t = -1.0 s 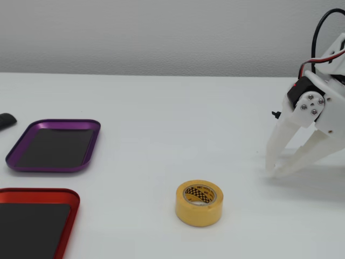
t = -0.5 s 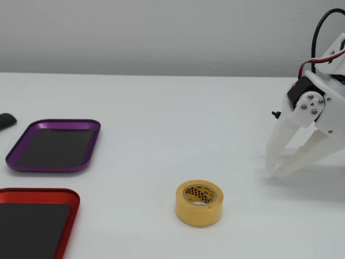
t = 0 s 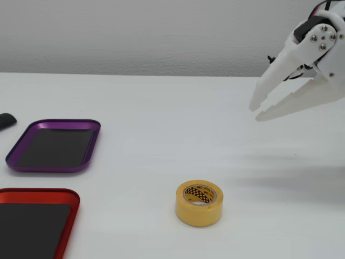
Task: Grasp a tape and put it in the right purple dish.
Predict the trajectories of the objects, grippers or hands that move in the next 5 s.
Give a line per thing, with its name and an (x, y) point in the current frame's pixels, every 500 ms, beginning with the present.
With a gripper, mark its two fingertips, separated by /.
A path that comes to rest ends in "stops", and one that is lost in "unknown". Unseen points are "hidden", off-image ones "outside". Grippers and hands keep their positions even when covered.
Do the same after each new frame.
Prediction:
yellow tape roll: (199, 203) (199, 203) (199, 203) (206, 204) (213, 205) (204, 191) (185, 103) (154, 74) (98, 105) (77, 113) (66, 130)
white robot gripper: (252, 110)/(257, 119) (205, 143)/(243, 154) (198, 175)/(244, 181) (209, 191)/(246, 194) (221, 202)/(246, 205) (214, 193)/(230, 194) (195, 104)/(208, 115) (164, 78)/(171, 91) (107, 110)/(115, 118) (86, 117)/(96, 125) (114, 68)/(136, 94)

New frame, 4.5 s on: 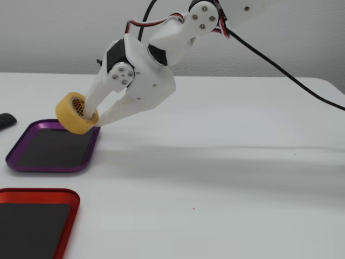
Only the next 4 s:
yellow tape roll: (77, 113) (66, 130) (56, 147) stops
white robot gripper: (86, 117)/(96, 125) (114, 68)/(136, 94) (141, 19)/(176, 64) (224, 65)/(253, 98) (232, 131)/(261, 160) (268, 165)/(275, 173) stops

